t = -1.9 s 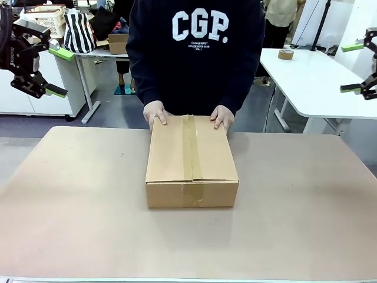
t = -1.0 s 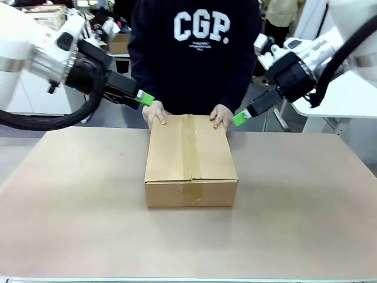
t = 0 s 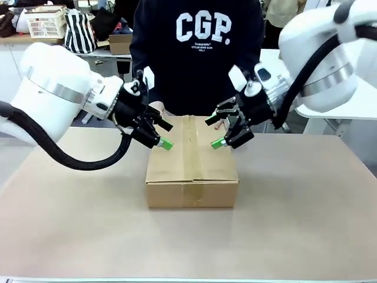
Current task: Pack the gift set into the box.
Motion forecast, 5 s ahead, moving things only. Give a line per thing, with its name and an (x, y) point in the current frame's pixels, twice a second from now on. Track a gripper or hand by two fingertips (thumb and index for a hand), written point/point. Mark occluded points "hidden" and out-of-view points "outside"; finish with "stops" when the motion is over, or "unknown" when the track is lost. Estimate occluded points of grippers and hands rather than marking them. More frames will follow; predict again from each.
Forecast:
brown packing tape roll: hidden (286, 54) (286, 54) (286, 54) (286, 54) (286, 54) (286, 54) (290, 55) (296, 55) (290, 60) (242, 74)
hand on the left: (165, 124)/(153, 131) (164, 123)/(151, 131) (164, 123)/(151, 131) (165, 124)/(152, 130) (165, 124)/(152, 130) (181, 122)/(171, 128) (208, 119)/(202, 126) (223, 117)/(218, 124) (229, 116)/(224, 122) (232, 106)/(228, 111) (225, 65)/(225, 68)
hand on the right: (212, 120)/(216, 129) (211, 119)/(215, 128) (211, 119)/(215, 128) (212, 119)/(216, 128) (212, 120)/(216, 128) (224, 115)/(228, 122) (243, 107)/(247, 111) (263, 91)/(267, 93) (282, 71)/(288, 70) (287, 56)/(294, 56) (244, 59)/(247, 72)
robot's left gripper: (172, 148)/(173, 129) (168, 154)/(169, 137) (164, 160)/(166, 140) stops
robot's right gripper: (206, 125)/(212, 146) (210, 144)/(215, 163) stops

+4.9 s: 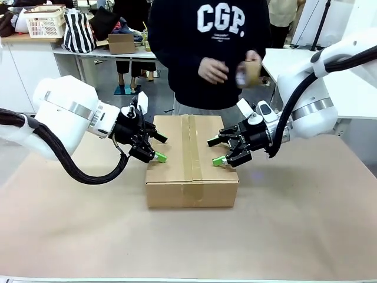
brown packing tape roll: (248, 74) (220, 72) (210, 79) (199, 86) (189, 94) (193, 104) (195, 113) (194, 118) (194, 119) hidden (191, 110)
hand on the left: (226, 68)/(227, 72) (219, 52)/(216, 50) (211, 62)/(208, 62) (203, 71)/(199, 74) (195, 80)/(191, 85) (198, 152)/(199, 156) (198, 190)/(202, 194) (197, 199)/(198, 206) (198, 199)/(192, 214) (206, 153)/(199, 168) (198, 102)/(198, 124)
hand on the right: (247, 61)/(252, 74) (229, 50)/(226, 65) (216, 58)/(217, 77) (203, 66)/(207, 88) (191, 74)/(197, 100) (193, 94)/(202, 118) (193, 106)/(204, 130) (192, 111)/(203, 135) (192, 110)/(203, 137) (195, 102)/(203, 123) (192, 98)/(197, 113)

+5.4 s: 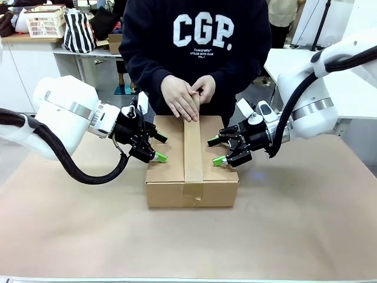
brown packing tape roll: (191, 104) (189, 98) (188, 98) (187, 106) (187, 114) (193, 116) (216, 110) hidden hidden hidden hidden
hand on the left: (196, 93)/(198, 116) (191, 90)/(194, 109) (190, 93)/(192, 110) (190, 101)/(192, 116) (191, 111)/(194, 119) (191, 116)/(195, 121) (190, 116)/(195, 121) outside outside outside outside
hand on the right: (191, 91)/(197, 104) (188, 87)/(196, 97) (189, 91)/(195, 101) (189, 100)/(194, 109) (189, 109)/(195, 116) (194, 109)/(200, 116) (210, 99)/(218, 108) outside outside outside outside

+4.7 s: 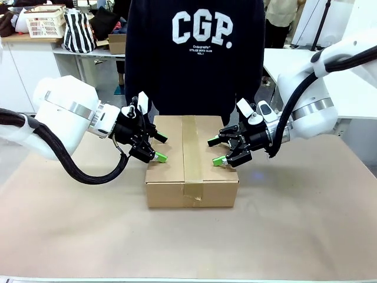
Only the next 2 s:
robot's left gripper: (166, 160)/(167, 140) (161, 145)/(163, 134) (121, 115)/(127, 126) (122, 114)/(129, 124) (115, 139)/(117, 150)
robot's right gripper: (208, 145)/(213, 162) (208, 141)/(214, 148) (209, 140)/(215, 146) (209, 139)/(215, 143) (227, 138)/(228, 136)

